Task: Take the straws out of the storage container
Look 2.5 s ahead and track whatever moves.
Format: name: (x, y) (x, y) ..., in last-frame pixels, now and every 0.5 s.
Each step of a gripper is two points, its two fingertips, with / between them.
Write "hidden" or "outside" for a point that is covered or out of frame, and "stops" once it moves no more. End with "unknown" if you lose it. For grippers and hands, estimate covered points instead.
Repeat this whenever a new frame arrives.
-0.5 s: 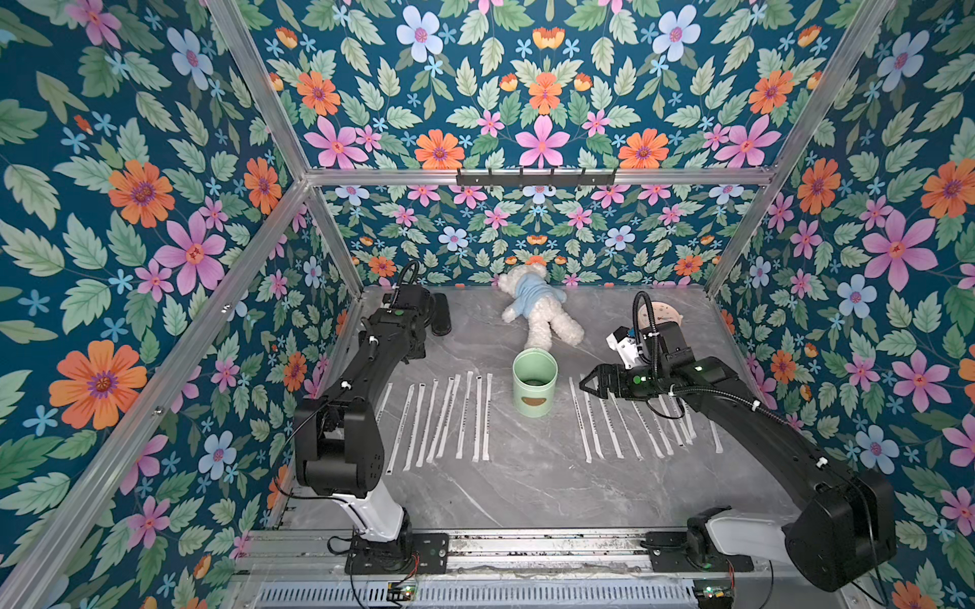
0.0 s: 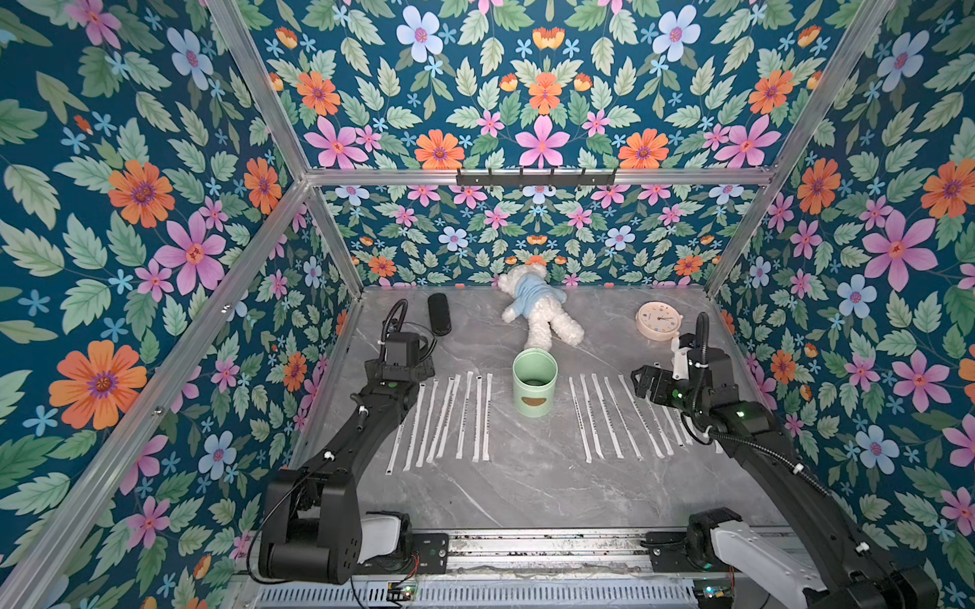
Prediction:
robot's right gripper: (632, 375)/(667, 383) (670, 388)/(711, 397) (666, 388)/(705, 397) (660, 376)/(698, 383) (655, 370)/(691, 377) (655, 370)/(691, 377)

